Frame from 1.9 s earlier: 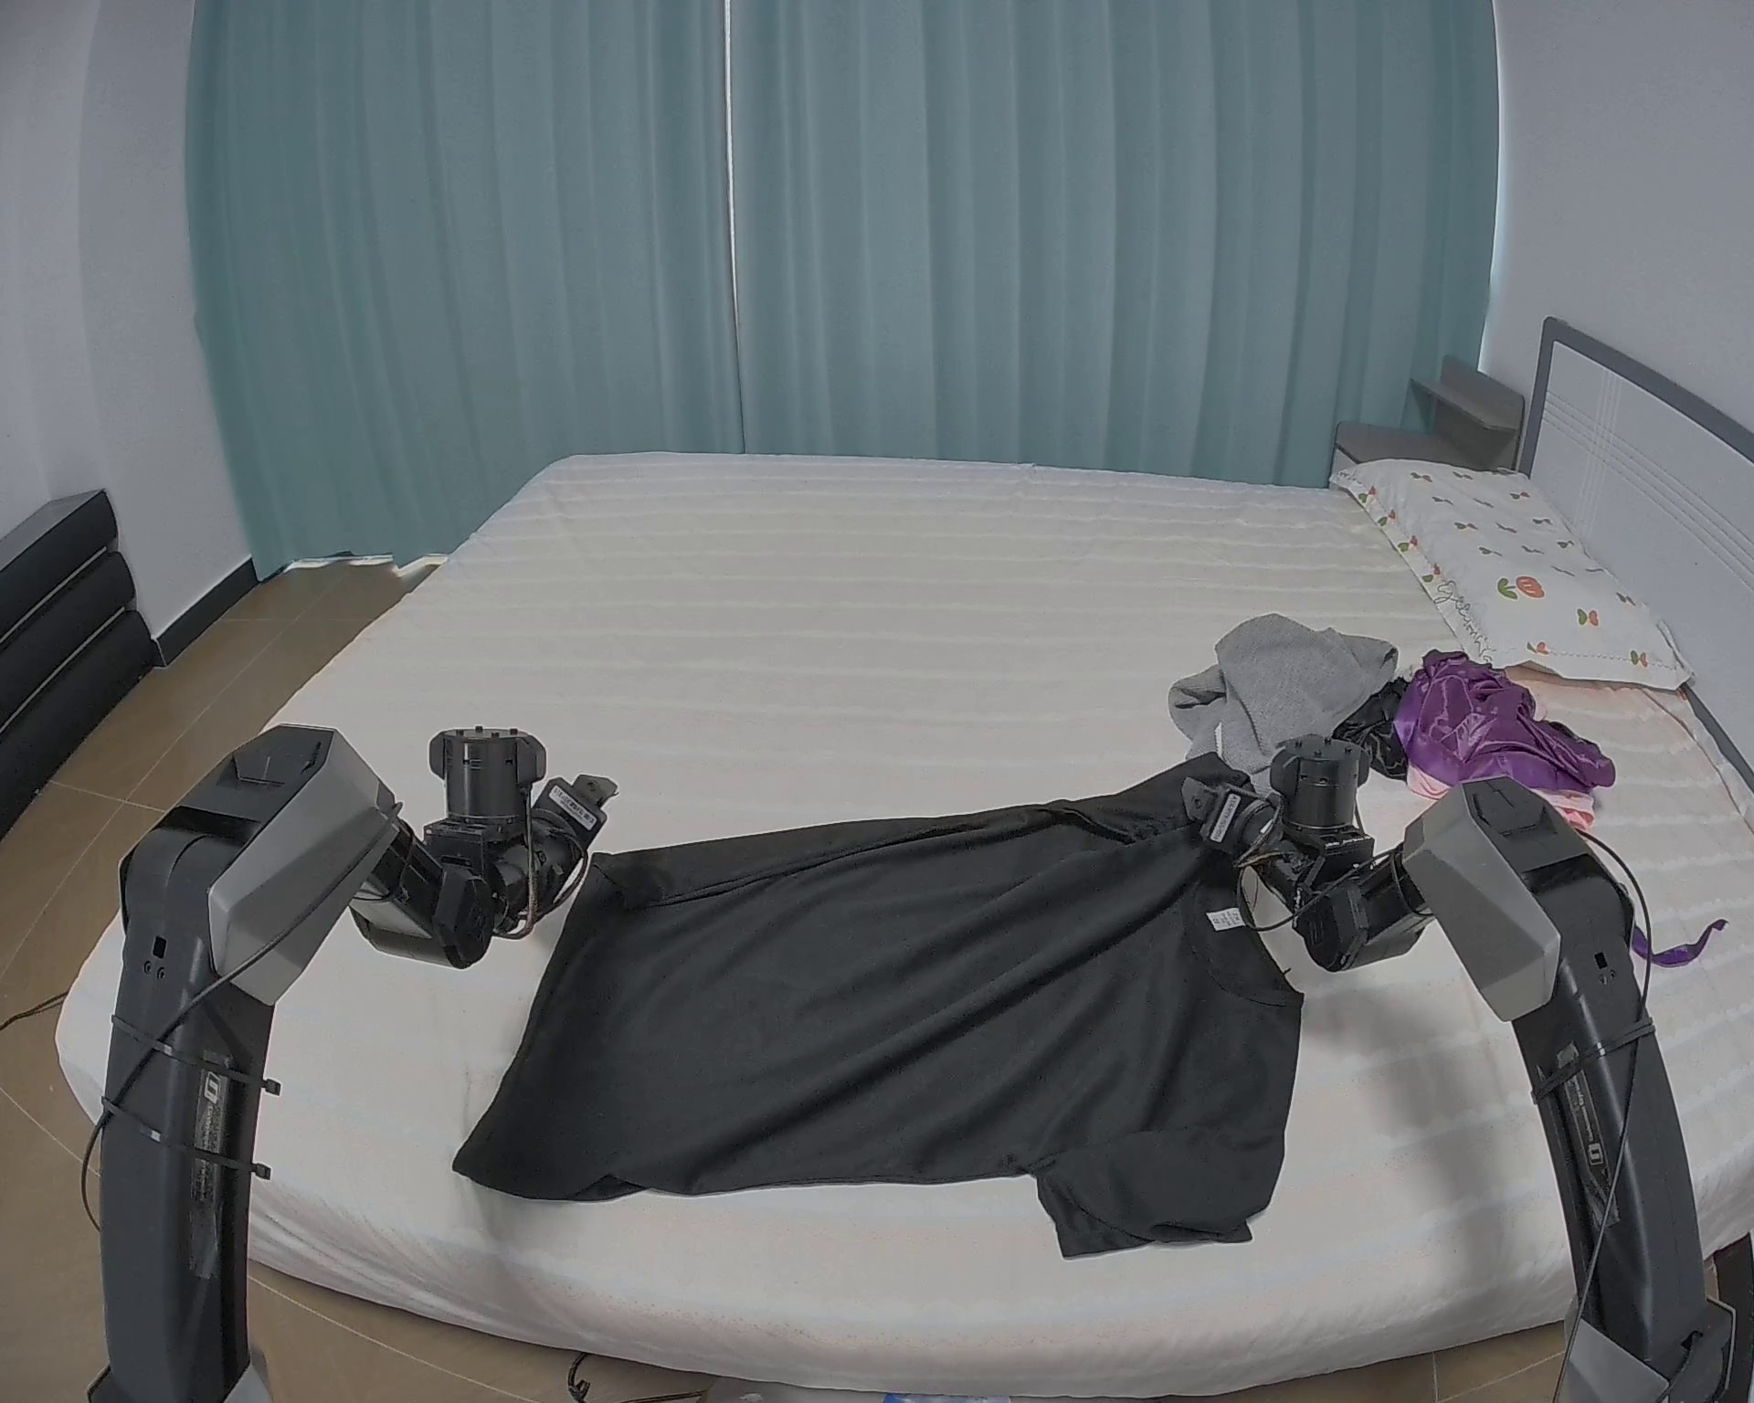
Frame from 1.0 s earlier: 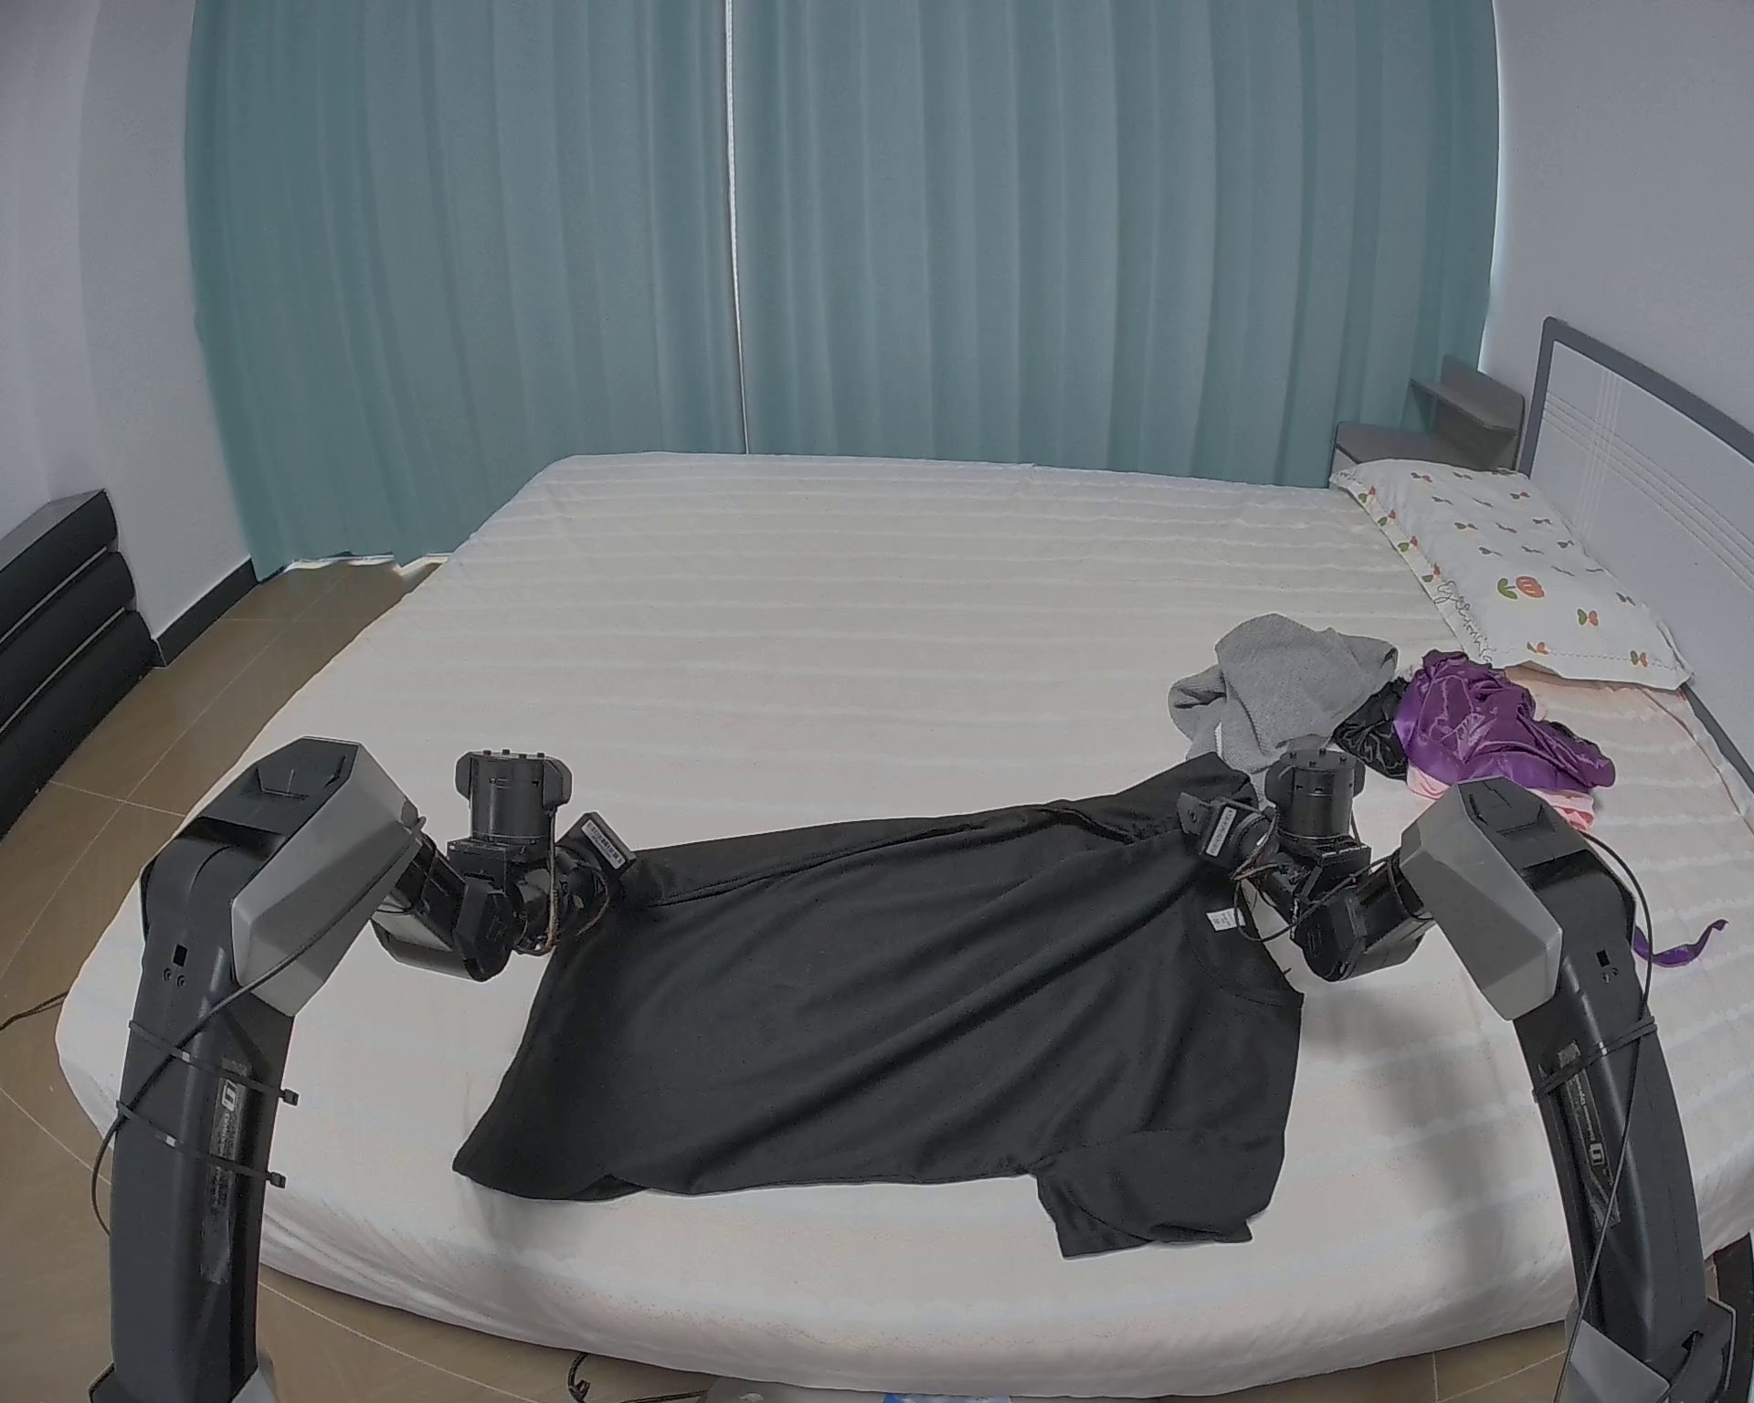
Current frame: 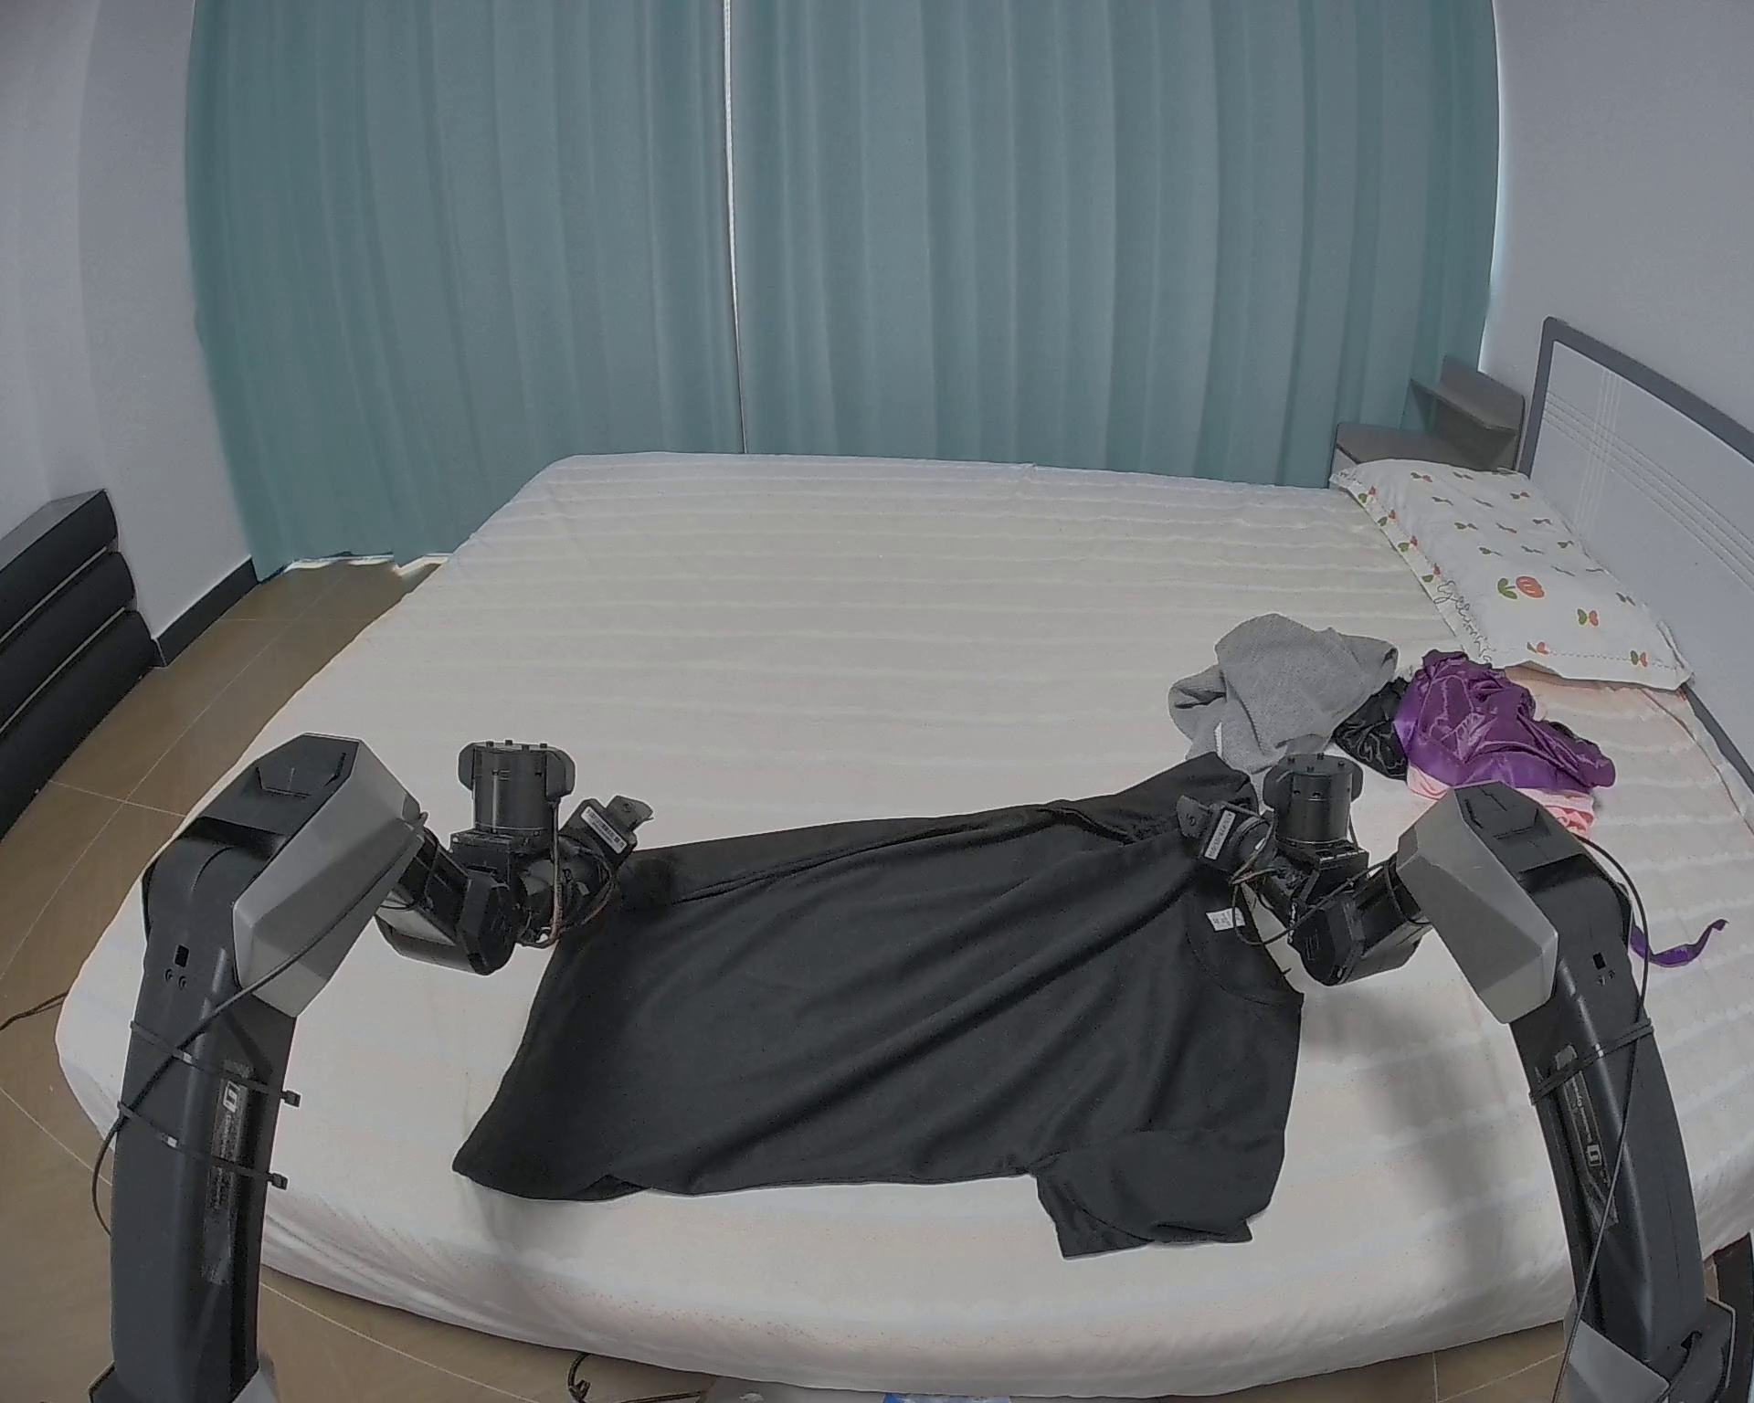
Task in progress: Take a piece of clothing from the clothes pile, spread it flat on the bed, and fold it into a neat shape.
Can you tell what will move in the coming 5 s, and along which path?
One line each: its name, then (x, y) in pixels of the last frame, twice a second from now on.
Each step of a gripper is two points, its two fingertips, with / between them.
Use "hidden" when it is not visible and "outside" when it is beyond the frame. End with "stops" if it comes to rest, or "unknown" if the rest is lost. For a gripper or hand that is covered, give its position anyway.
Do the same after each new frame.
black T-shirt: (921, 1008) (921, 1008) (921, 1008) (902, 997) (889, 993) (877, 989) (880, 992) (882, 995) (885, 997) (882, 940) (877, 932)
robot's left gripper: (582, 893)/(646, 817) (598, 885)/(671, 818) (627, 839)/(631, 836) (567, 788)/(570, 784) (543, 762)/(546, 758) (518, 764)/(522, 758) (489, 845)/(548, 764) (454, 959)/(519, 867) (457, 1077)/(512, 972) (460, 1117)/(513, 1014) (456, 1115)/(508, 1012)
robot's right gripper: (1188, 806)/(1271, 837) (1189, 810)/(1273, 841) (1190, 813)/(1273, 844) (1183, 790)/(1264, 825) (1178, 775)/(1258, 812) (1189, 781)/(1267, 823) (1202, 839)/(1280, 886) (1223, 912)/(1301, 968) (1222, 982)/(1282, 1055) (1222, 1003)/(1277, 1081) (1220, 1001)/(1273, 1077)

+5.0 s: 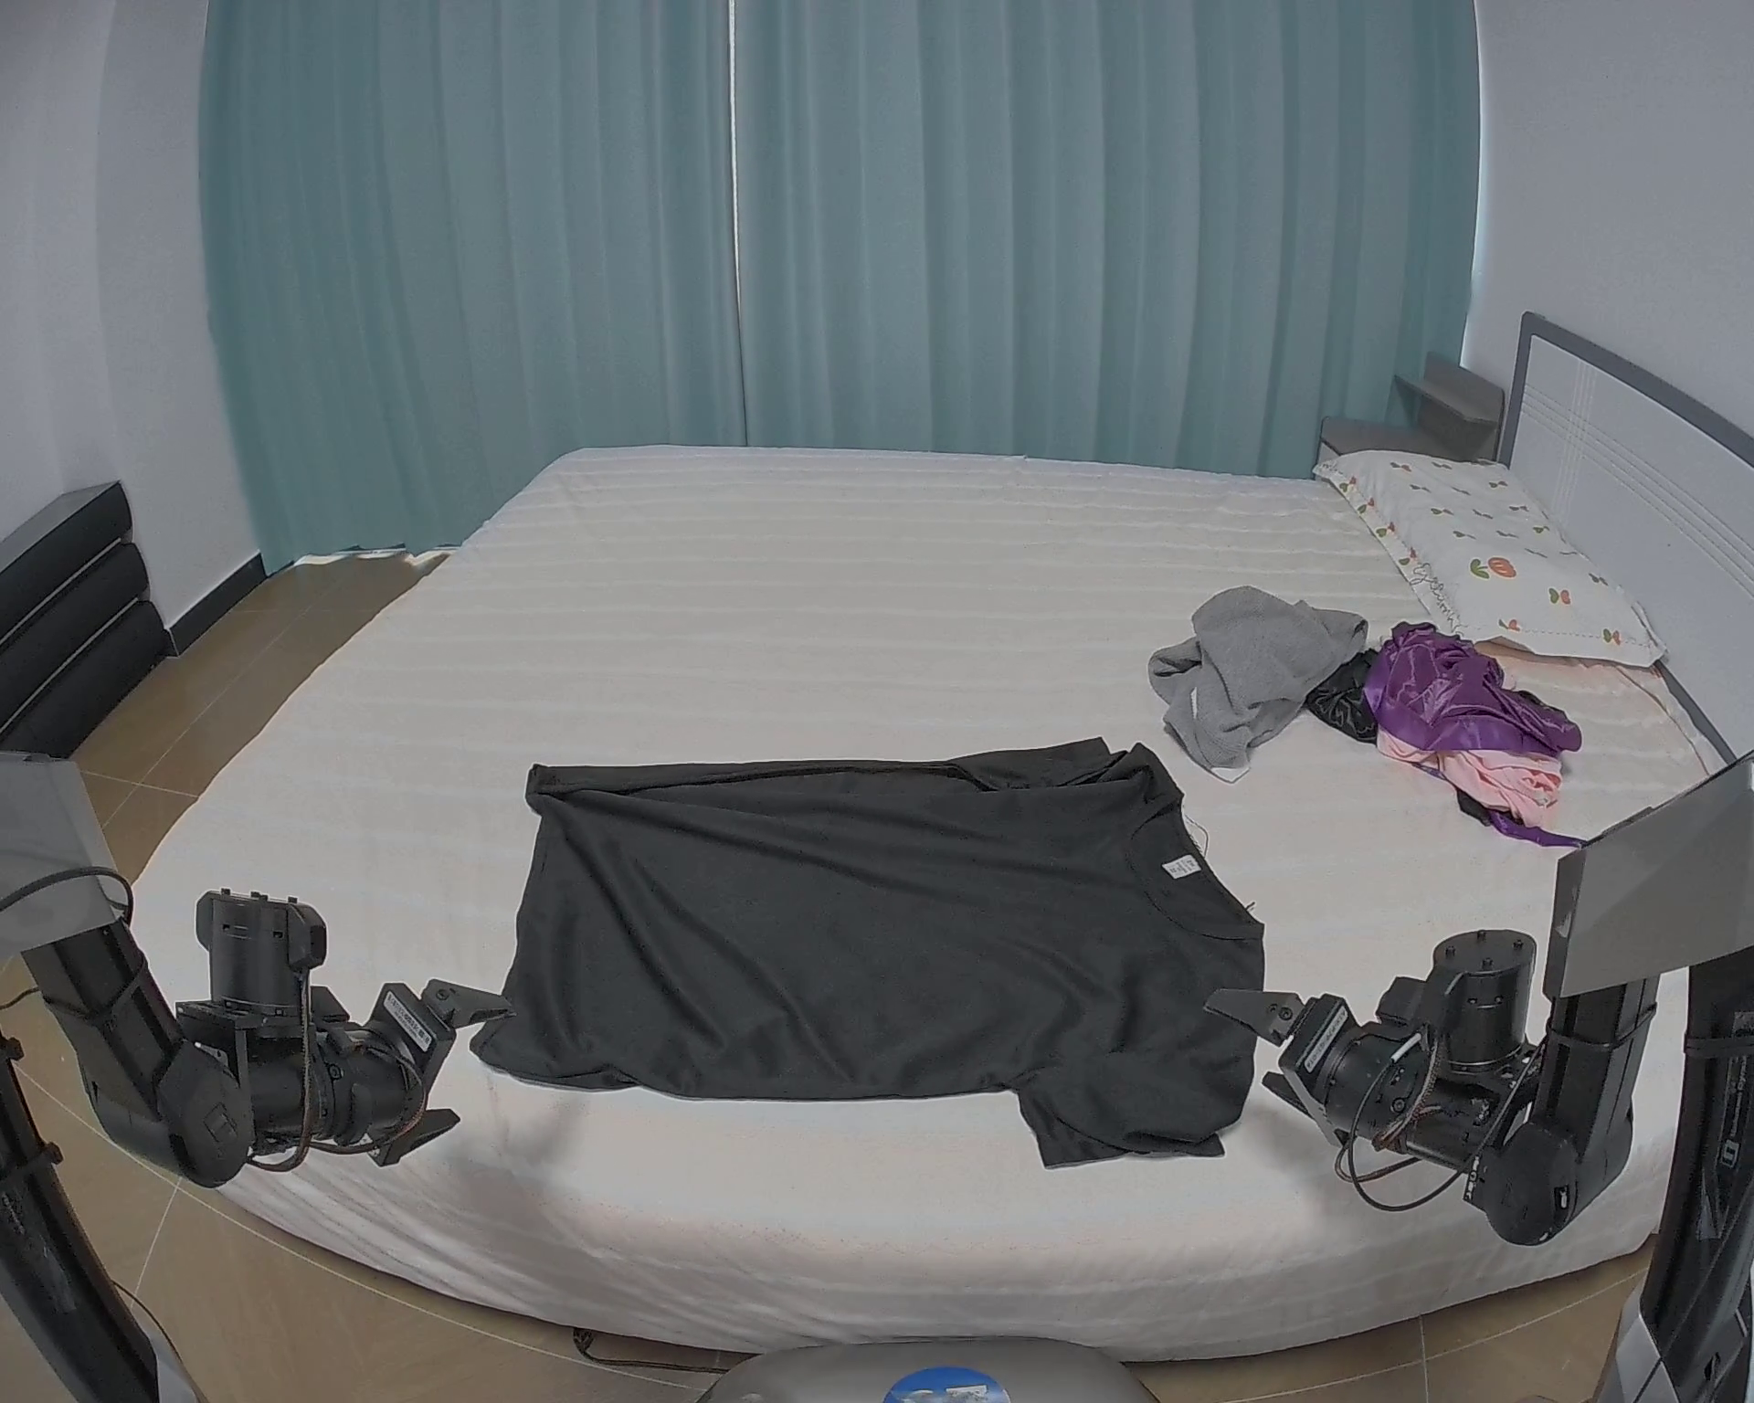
black T-shirt: (877, 932) (833, 944) (830, 945) (830, 945) (828, 945) (825, 938) (822, 929) stops
robot's left gripper: (456, 1115)/(508, 1012) (421, 1104)/(487, 1015) (413, 1087)/(488, 1013) (445, 1059)/(462, 1042) (412, 1057)/(416, 1053) stops
robot's right gripper: (1220, 1001)/(1273, 1077) (1215, 1019)/(1272, 1093) (1209, 1016)/(1269, 1088) (1190, 1018)/(1263, 1084) (1136, 1033)/(1225, 1082) (1164, 1033)/(1185, 1042) (1167, 903)/(1172, 906) (1130, 901)/(1168, 920) (1125, 960)/(1221, 986) (1067, 1024)/(1167, 1032) (1094, 1037)/(1123, 1039)

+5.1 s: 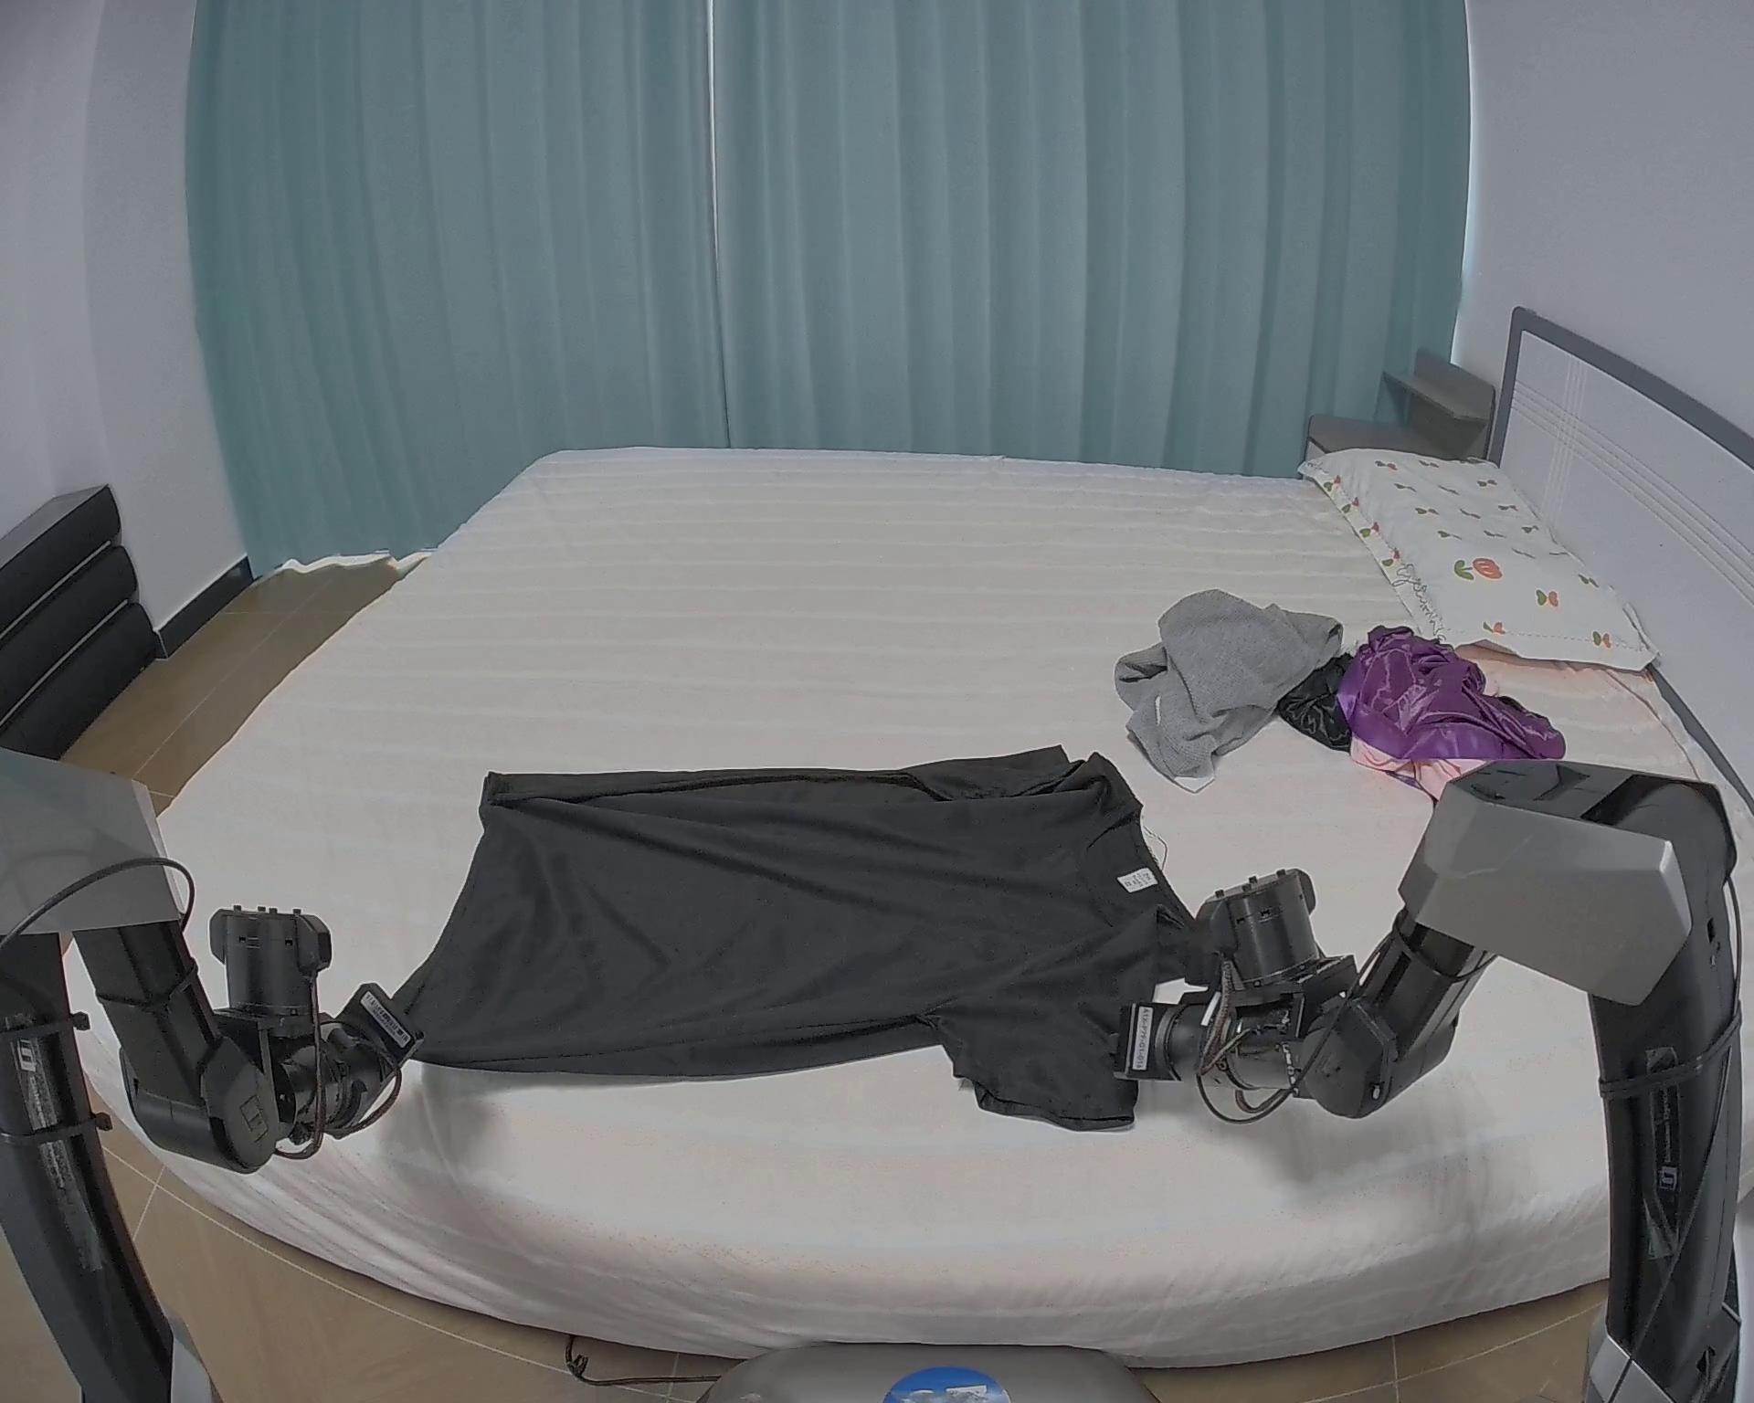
black T-shirt: (819, 923) (830, 940) (833, 973) (828, 986) (831, 993) (834, 1000) stops
robot's left gripper: (401, 1050)/(404, 1045) (394, 1048)/(397, 1044) (374, 1080)/(379, 1077) (364, 1118)/(370, 1116) (377, 1161)/(383, 1159) (390, 1178)/(396, 1176) (389, 1181)/(394, 1180) (387, 1180)/(393, 1179) (338, 1177)/(437, 1149) (333, 1101)/(424, 1044) (332, 1079)/(420, 1016)
robot's right gripper: (1116, 1042)/(1123, 1043) (1172, 1113)/(1178, 1114) (1189, 1223)/(1195, 1222) (1186, 1239)/(1192, 1239) (1167, 1238)/(1188, 1236) (1142, 1159)/(1251, 1160) (1191, 1109)/(1209, 1111) (1227, 1140)/(1234, 1140) (1168, 1137)/(1273, 1151) (1170, 1084)/(1264, 1125) (1177, 1084)/(1269, 1133)

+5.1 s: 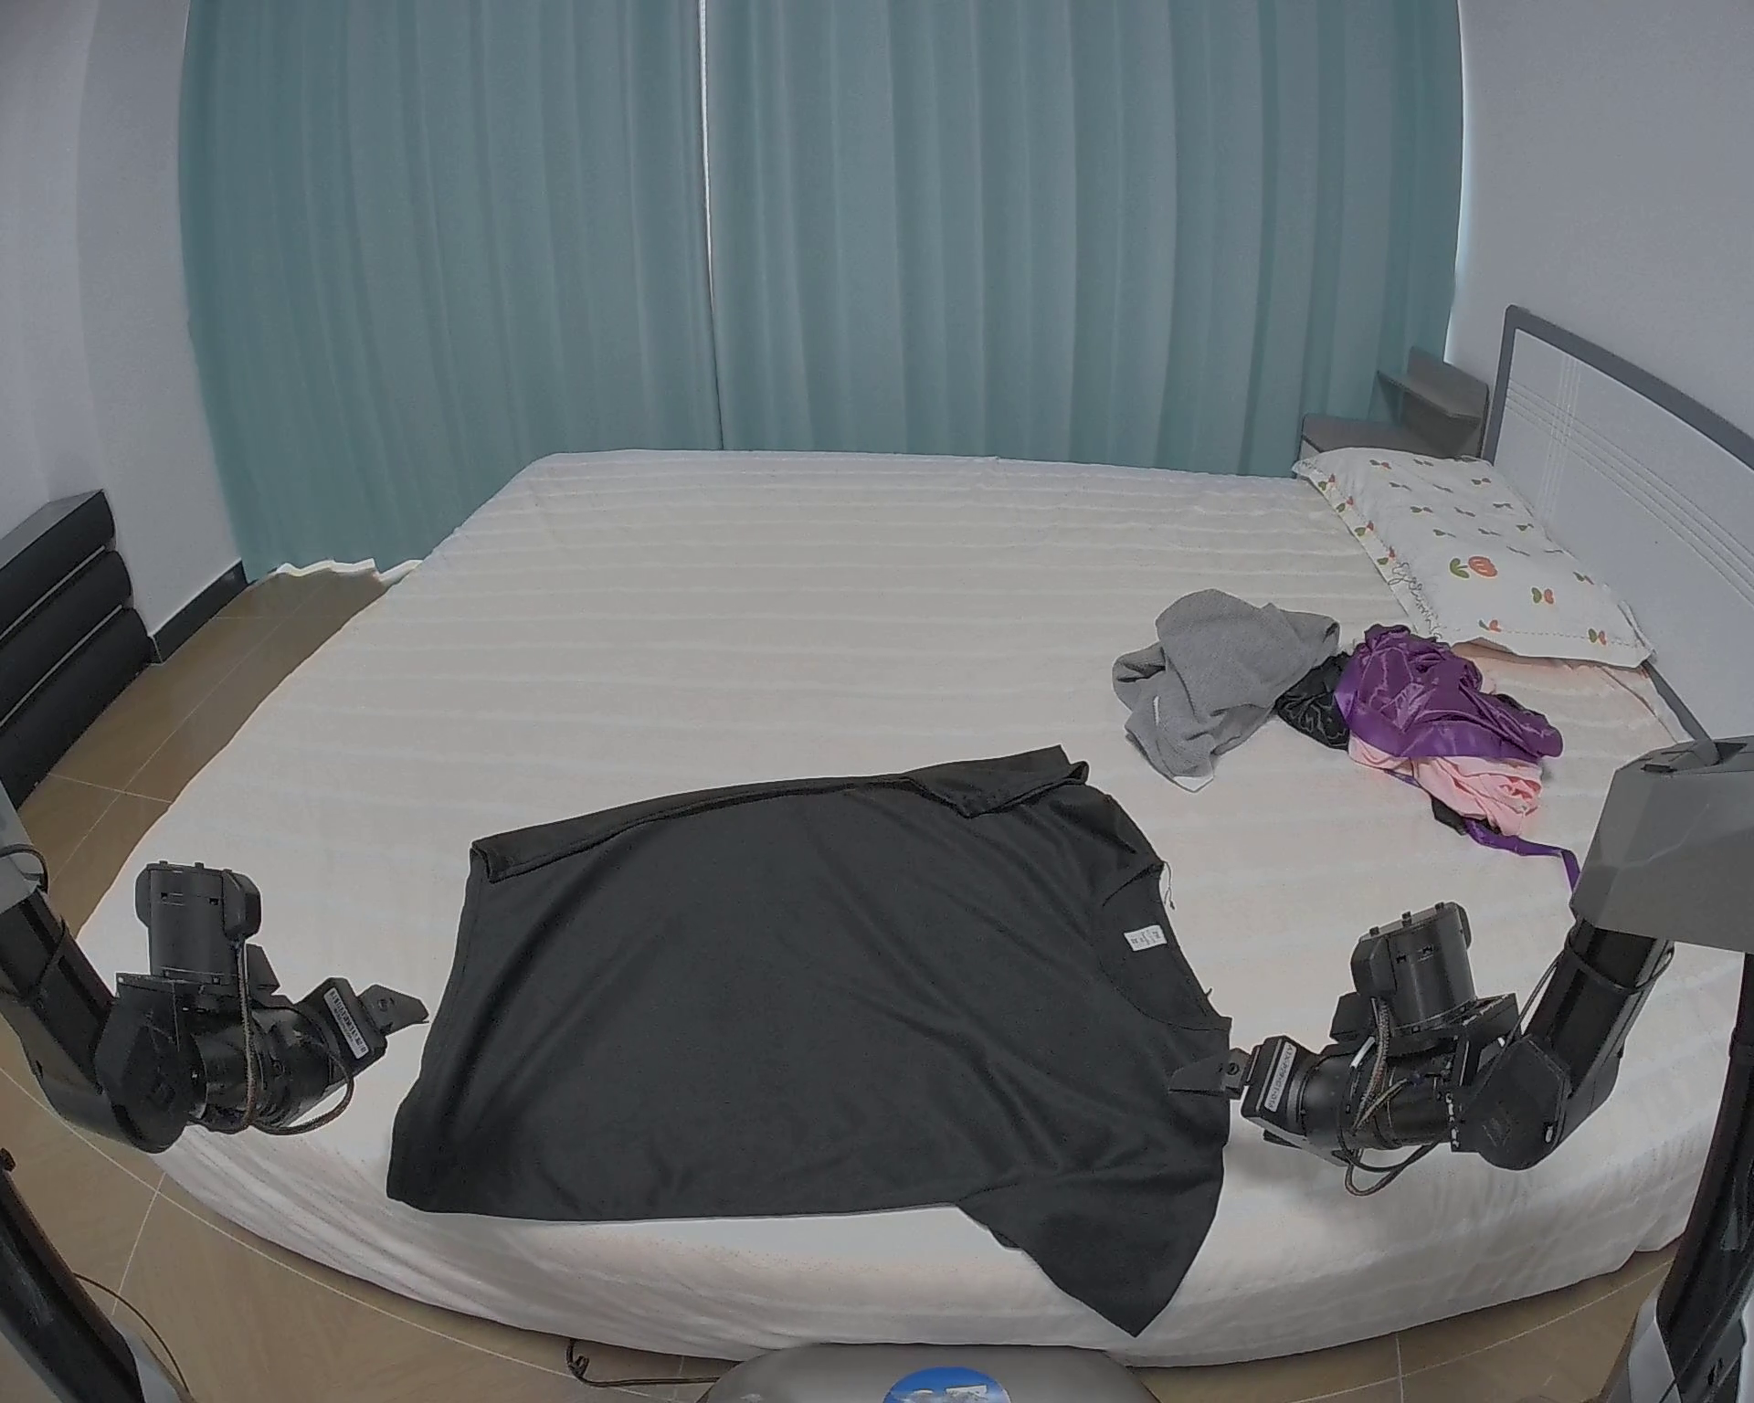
black T-shirt: (839, 1008) (898, 1017) (912, 1022) (922, 1035) (934, 1050) stops
robot's left gripper: (332, 1079)/(420, 1015) (334, 1076)/(421, 1013) (347, 1079)/(432, 1011) (353, 1072)/(435, 1000) (354, 1065)/(434, 990) (438, 1055)/(526, 982) (509, 958)/(594, 885) (583, 889)/(659, 812) (602, 924)/(677, 852) (598, 891)/(670, 821) (533, 814)/(583, 730)

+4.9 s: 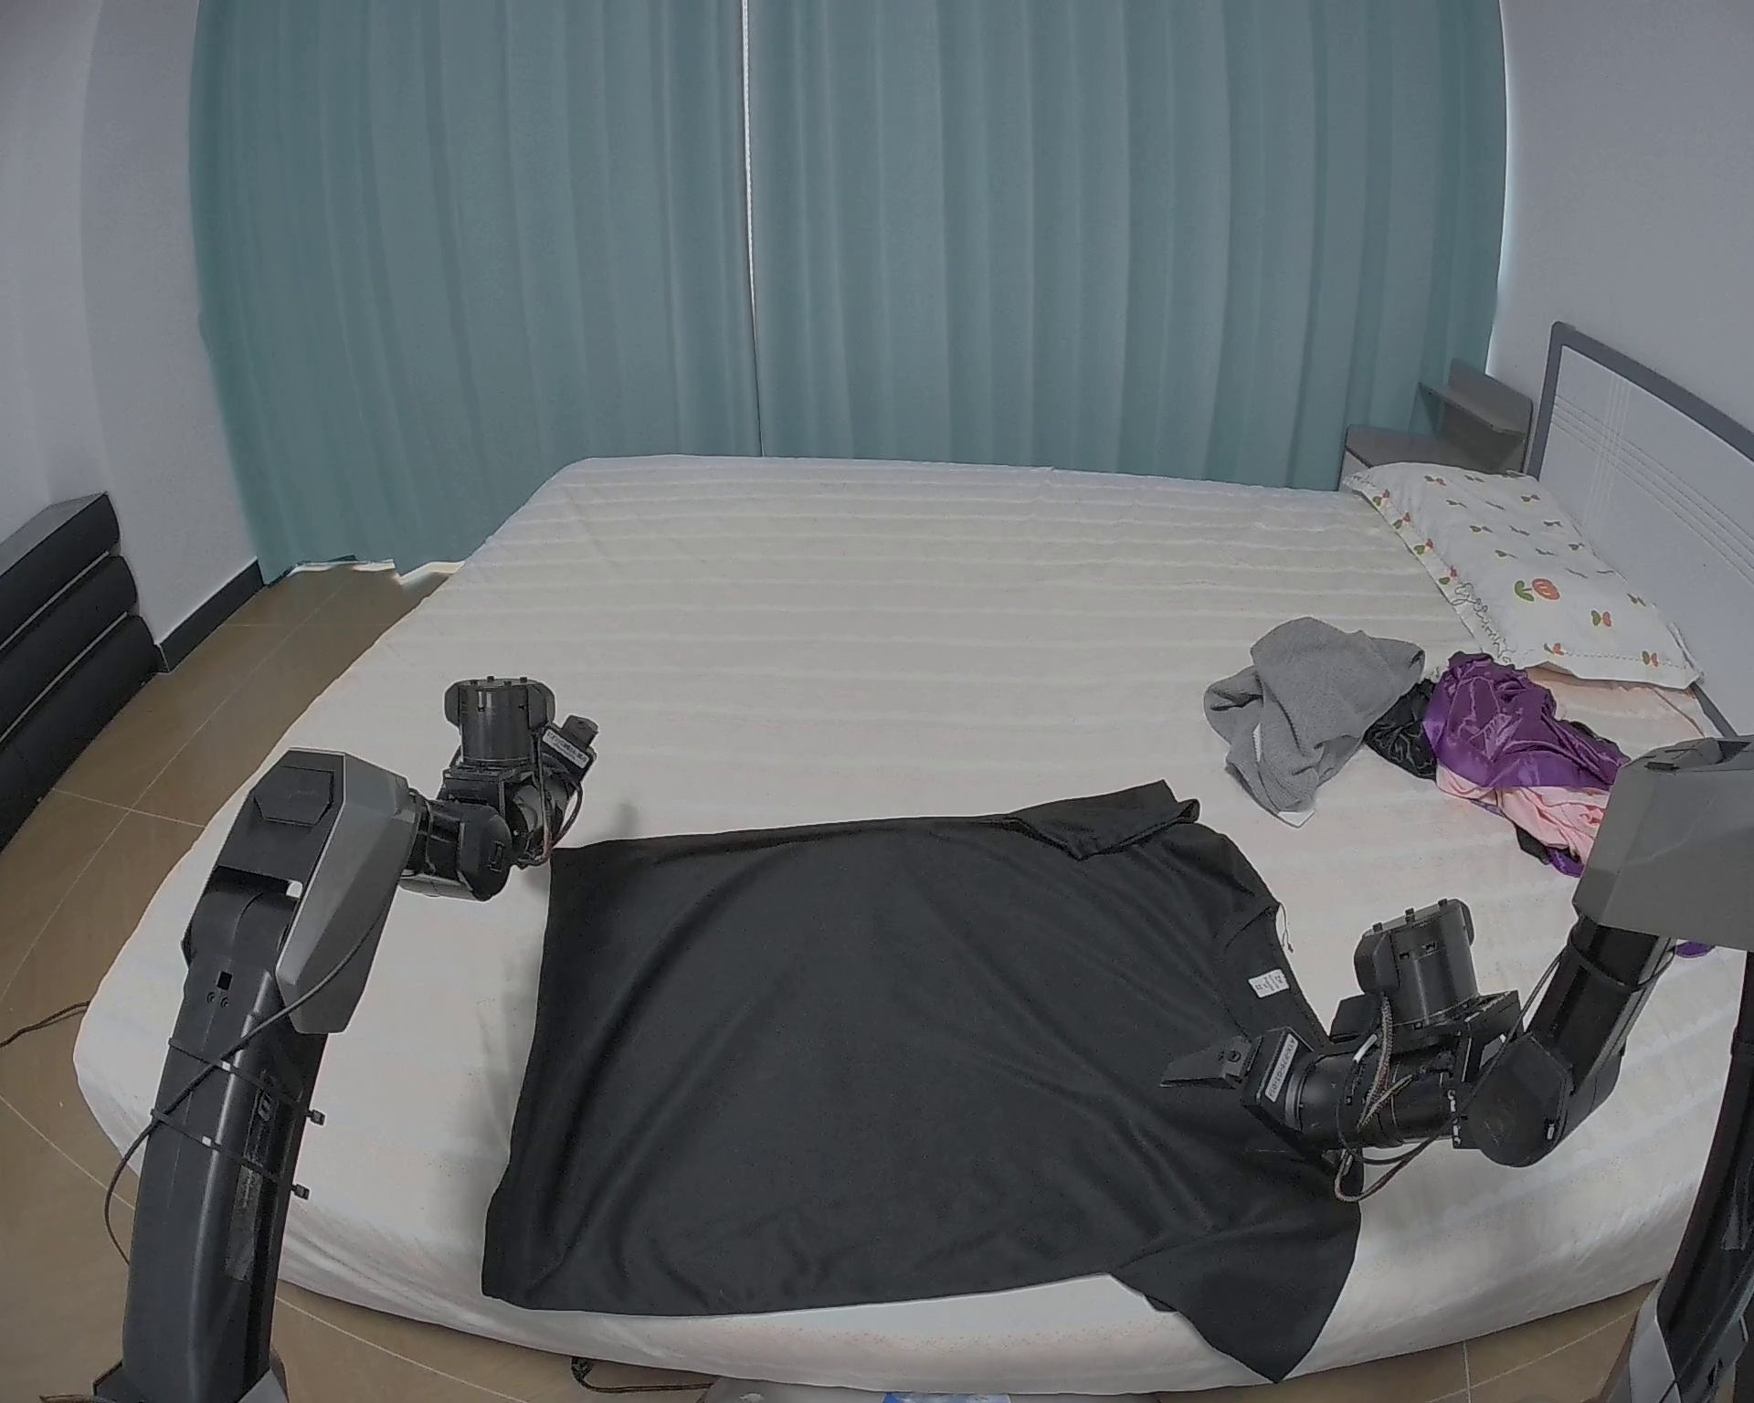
robot's left gripper: (542, 816)/(593, 733) (523, 861)/(578, 781) (533, 887)/(599, 815) (567, 861)/(572, 857) (547, 807)/(551, 803) (550, 813)/(553, 809) (552, 826)/(555, 823) stops
robot's right gripper: (1170, 1078)/(1252, 1143) (1171, 1082)/(1253, 1147) (1171, 1082)/(1253, 1147) (1171, 1082)/(1253, 1147) (1171, 1080)/(1253, 1145) (1151, 985)/(1231, 1053) (1129, 868)/(1217, 917) (1137, 825)/(1228, 854) (1139, 812)/(1230, 838) (1183, 800)/(1262, 849) (1212, 826)/(1224, 835)

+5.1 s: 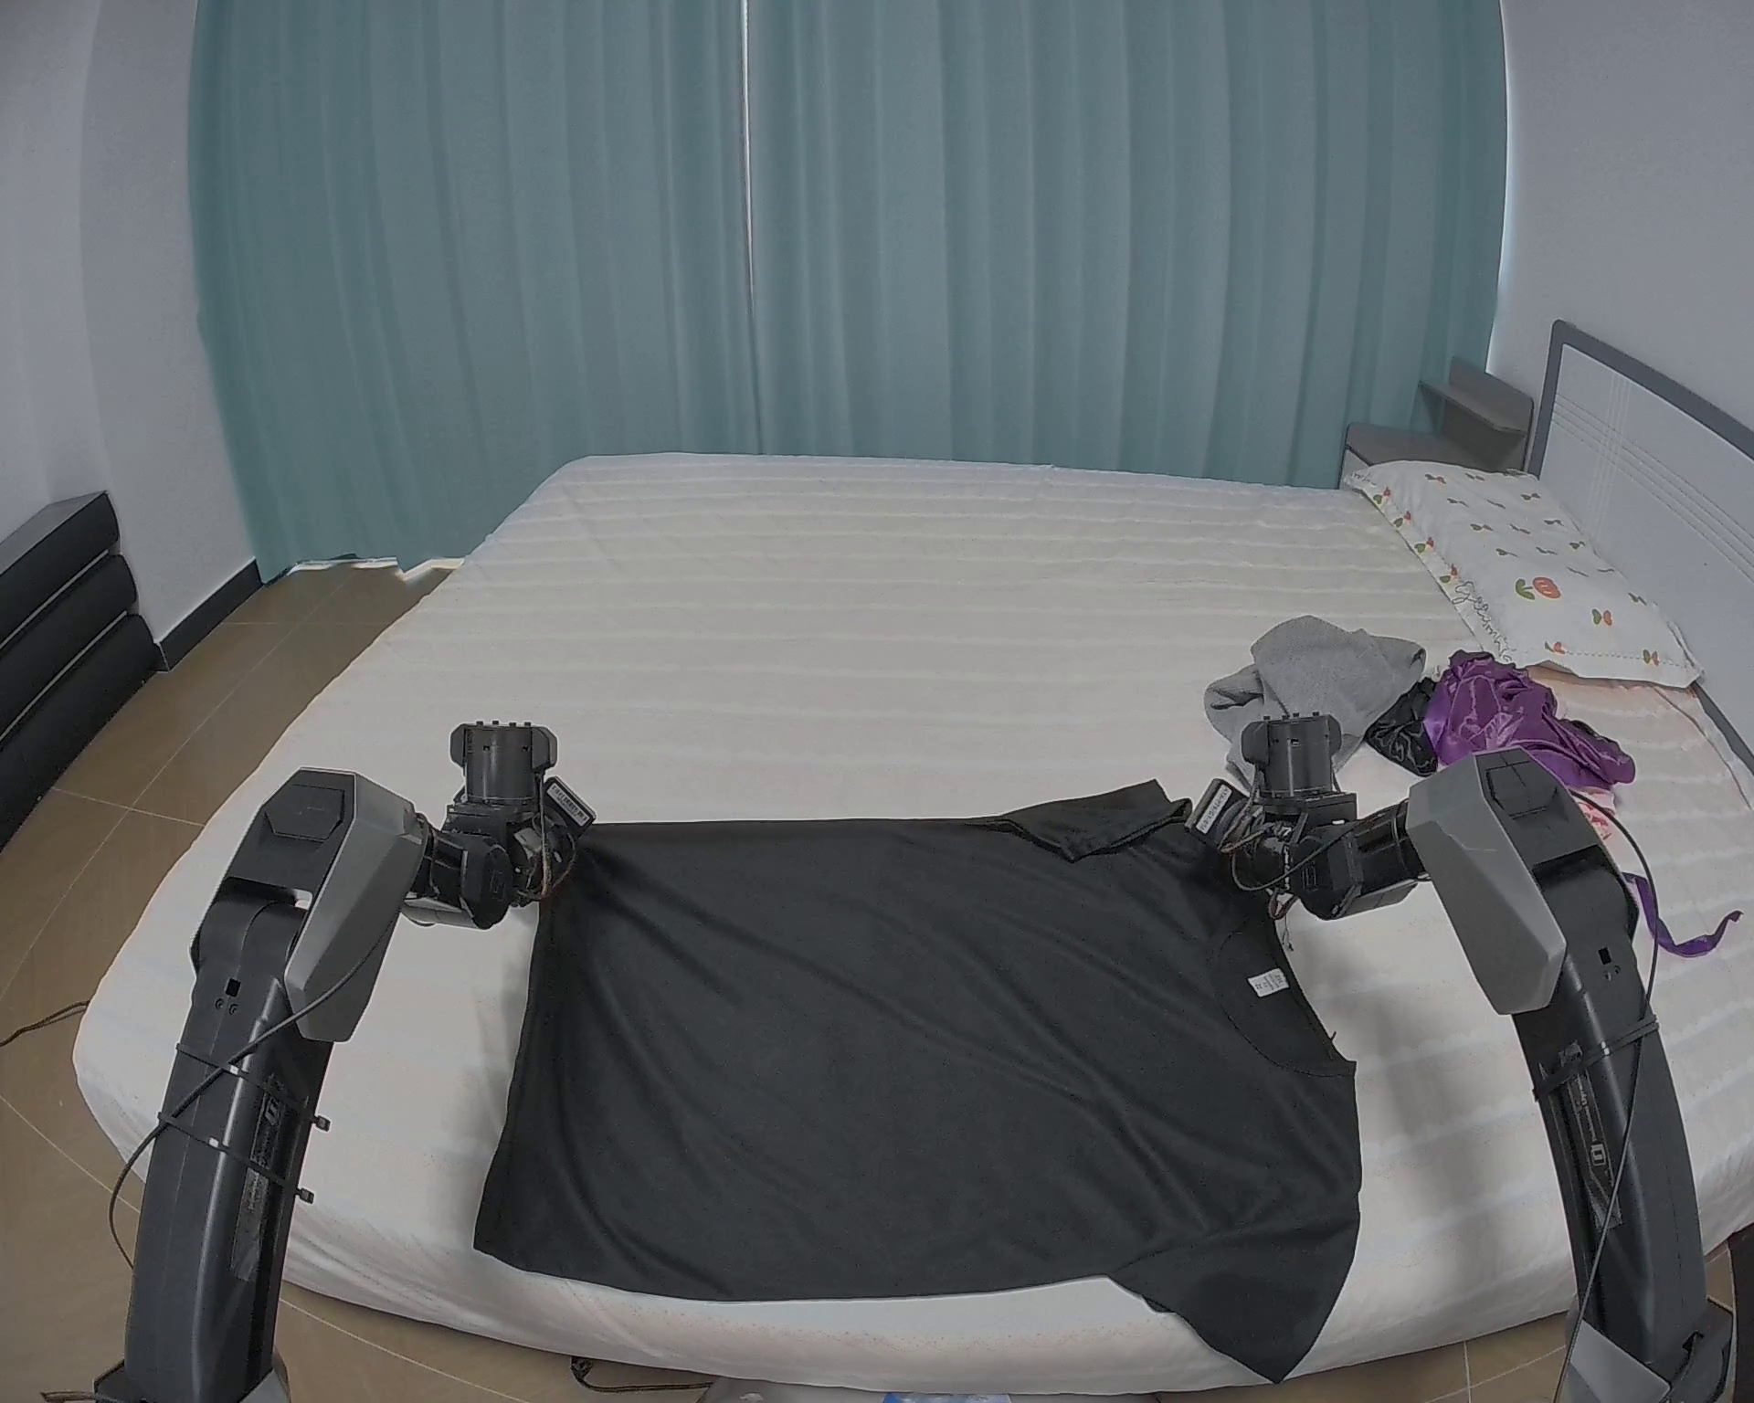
black T-shirt: (929, 1055) (932, 1044) (930, 1013) (929, 990) (932, 996) (937, 1014) (937, 1014) (939, 1004) (942, 980) (924, 969) (899, 967)
robot's left gripper: (551, 833)/(554, 829) (540, 823)/(543, 819) (535, 771)/(539, 767) (540, 747)/(543, 743) (552, 767)/(556, 763) (531, 813)/(593, 747) (510, 855)/(574, 784) (477, 957)/(549, 879) (495, 1154)/(571, 1069) (497, 1164)/(572, 1078) (465, 1153)/(541, 1069)
robot's right gripper: (1216, 828)/(1221, 832) (1249, 778)/(1252, 782) (1265, 724)/(1268, 728) (1254, 717)/(1258, 720) (1247, 740)/(1251, 743) (1204, 742)/(1278, 792) (1225, 796)/(1303, 847) (1259, 886)/(1337, 944) (1274, 998)/(1340, 1065) (1261, 1044)/(1329, 1107) (1240, 1074)/(1314, 1132)

